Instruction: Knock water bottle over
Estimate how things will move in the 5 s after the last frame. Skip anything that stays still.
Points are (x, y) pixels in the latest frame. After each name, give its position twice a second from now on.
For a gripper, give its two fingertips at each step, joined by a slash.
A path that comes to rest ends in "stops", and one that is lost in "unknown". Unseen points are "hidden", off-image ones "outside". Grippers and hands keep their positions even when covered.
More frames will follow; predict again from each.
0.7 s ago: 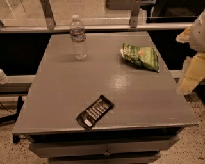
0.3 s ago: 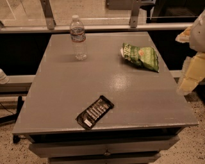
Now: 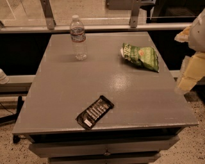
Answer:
robot gripper with yellow fingers: (178, 92)/(175, 39) (150, 84)/(153, 40) (126, 75)/(135, 38) (105, 65)/(119, 35) (96, 59)/(113, 32) (91, 54)/(109, 29) (86, 49)/(105, 24) (78, 47)/(96, 23) (70, 46)/(86, 24) (65, 44)/(78, 26) (65, 40)/(73, 30)

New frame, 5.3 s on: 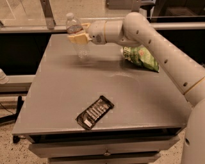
clear plastic water bottle: (78, 37) (83, 35) (91, 42) (90, 50) (86, 56) (81, 60) (76, 64) (89, 66) (102, 67) (108, 67) (103, 67)
robot gripper with yellow fingers: (68, 37)/(76, 27) (74, 38)/(78, 27) (82, 47)/(83, 35) (83, 57)/(84, 45) (80, 64)/(80, 49) (76, 70)/(73, 50) (72, 76)/(66, 51) (73, 78)/(67, 49) (75, 80)/(67, 48) (82, 81)/(79, 43) (89, 80)/(94, 37)

